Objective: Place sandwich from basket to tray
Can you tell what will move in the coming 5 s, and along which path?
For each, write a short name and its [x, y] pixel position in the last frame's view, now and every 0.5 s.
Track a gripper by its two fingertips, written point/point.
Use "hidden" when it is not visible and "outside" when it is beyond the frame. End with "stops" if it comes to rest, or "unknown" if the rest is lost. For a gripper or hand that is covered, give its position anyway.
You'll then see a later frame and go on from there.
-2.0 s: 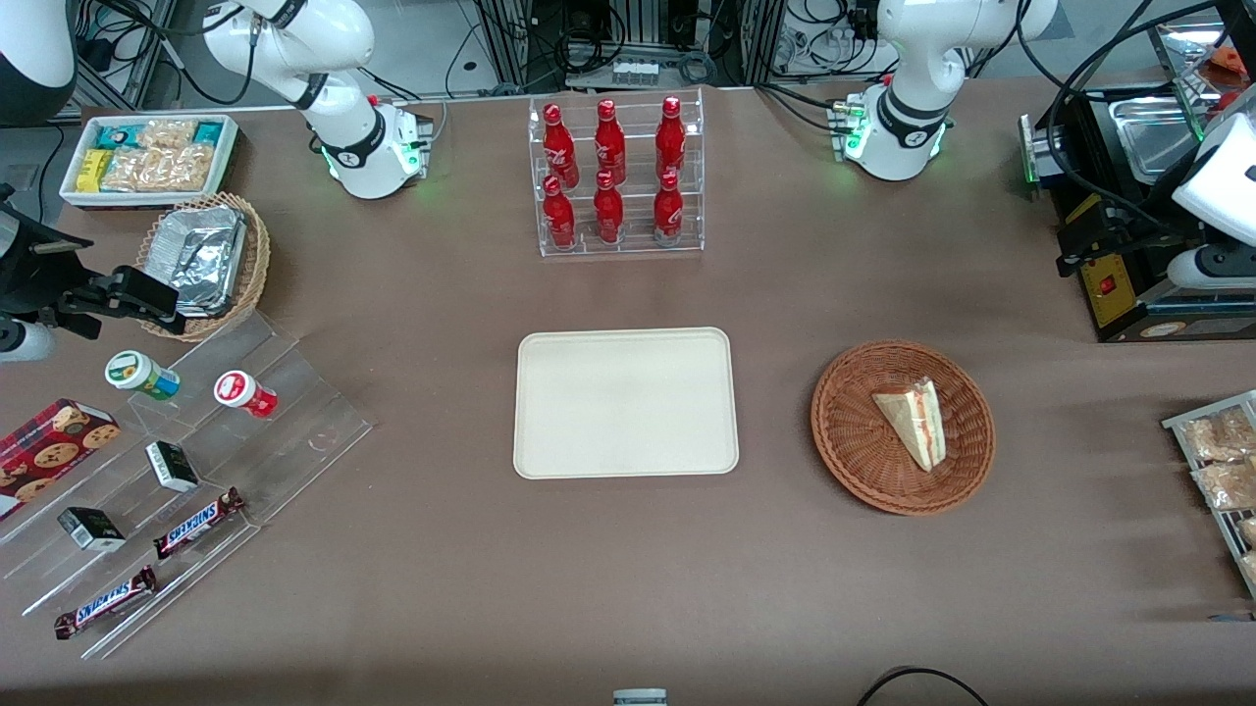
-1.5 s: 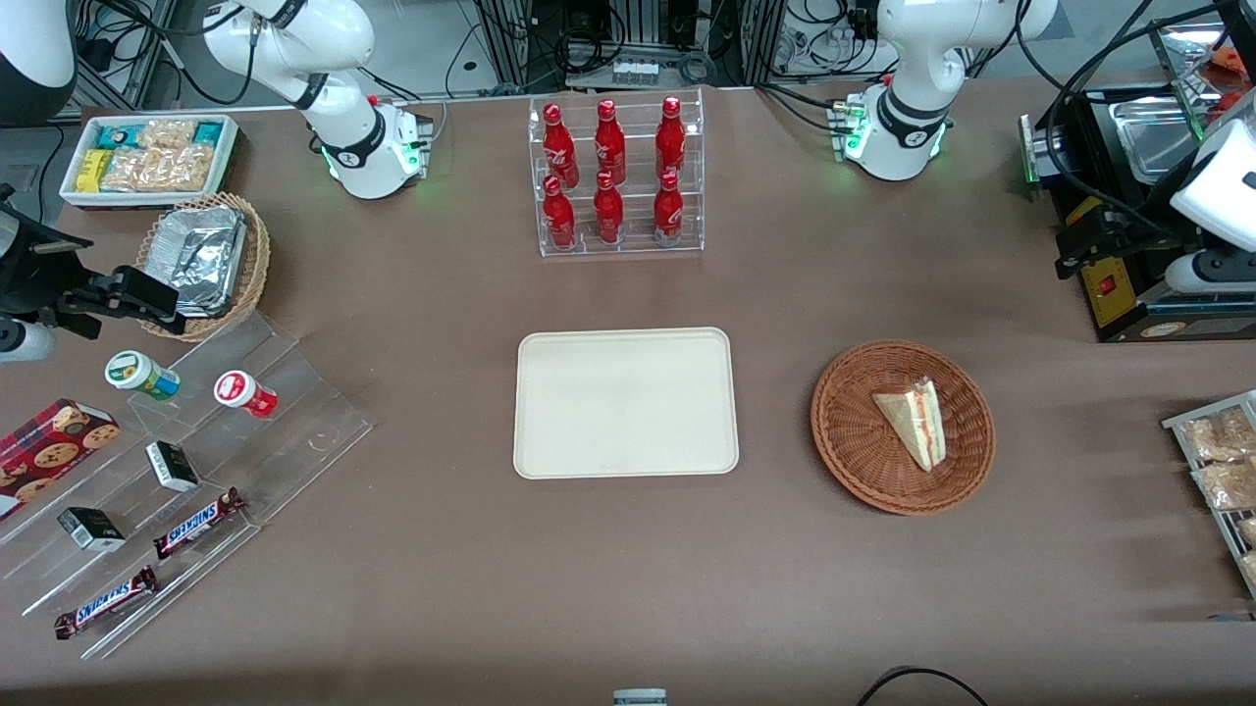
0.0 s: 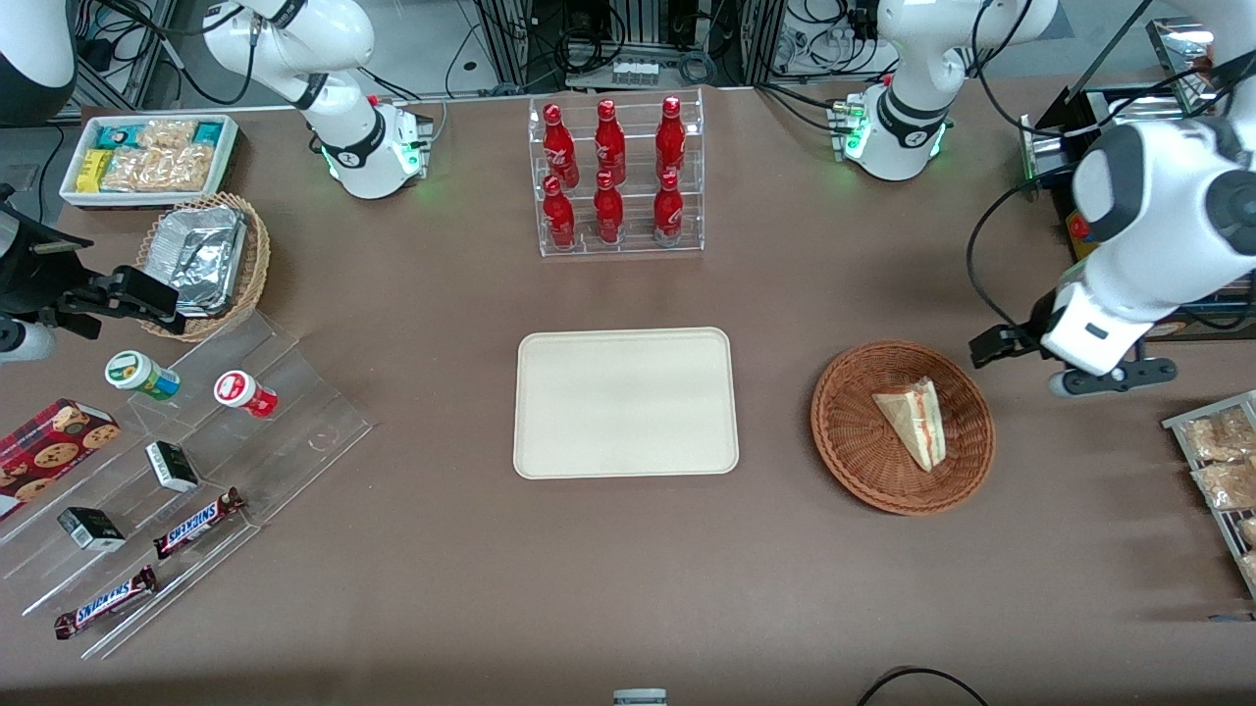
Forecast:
triangular sandwich: [913, 422] [913, 422] [913, 422] [913, 422] [913, 422] [913, 422] [917, 426] [923, 428] [878, 426] [805, 420] [734, 414]
gripper: [978, 362]/[1040, 352] [943, 379]/[1000, 367] [923, 398]/[975, 381] [910, 409]/[959, 389] [904, 408]/[951, 387] [911, 405]/[931, 395] [920, 410]/[928, 406] [932, 409]/[941, 406] [888, 401]/[898, 399] [808, 389]/[818, 388] [731, 387]/[741, 385]

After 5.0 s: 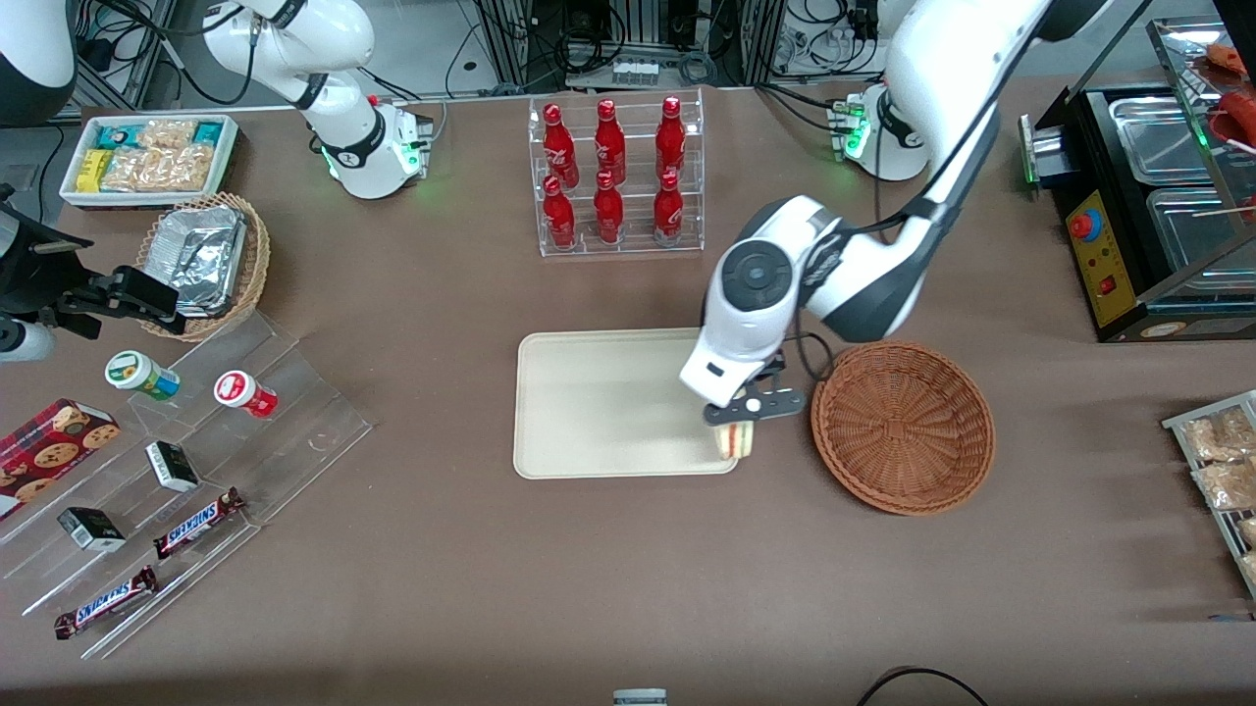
triangular sandwich: [732, 414] [694, 414] [674, 412] stops
gripper: [729, 387]/[738, 385] [693, 389]/[702, 388] [676, 389]/[685, 389] [678, 390]/[686, 390] [668, 392]/[684, 392] [648, 391]/[699, 391] [647, 396]/[700, 395] [664, 405]/[719, 402] [699, 416]/[759, 406] [766, 437]/[828, 422] [877, 432]/[944, 419]

